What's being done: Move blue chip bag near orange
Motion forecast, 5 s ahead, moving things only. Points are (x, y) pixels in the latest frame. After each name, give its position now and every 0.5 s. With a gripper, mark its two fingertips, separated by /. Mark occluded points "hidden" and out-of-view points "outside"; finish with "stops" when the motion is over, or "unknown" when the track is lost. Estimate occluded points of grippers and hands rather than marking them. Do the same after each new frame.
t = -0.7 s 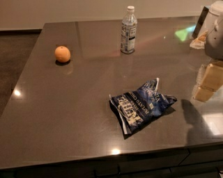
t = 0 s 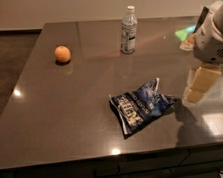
blue chip bag: (141, 106) (141, 106) (141, 106) (141, 106) (141, 106) (141, 107) (138, 104) (132, 94) (128, 88) (123, 82) (115, 75)
robot gripper: (187, 105)/(181, 48) (178, 109)/(170, 53) (168, 113)/(159, 59) (163, 118)/(152, 68) (160, 119)/(148, 75) (155, 115)/(147, 83) (151, 105)/(146, 88) (144, 92)/(142, 79) (139, 85)/(138, 74) (134, 80)/(133, 69) (125, 73)/(125, 62)

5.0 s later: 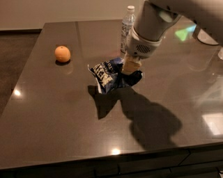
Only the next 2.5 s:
blue chip bag: (115, 75) (105, 70) (96, 65) (89, 62) (87, 63) (87, 65)
robot gripper: (125, 73)/(125, 62) (115, 68)/(115, 59) (105, 64)/(104, 55) (97, 61)/(97, 53) (95, 62)/(95, 54) (93, 66)/(95, 53)

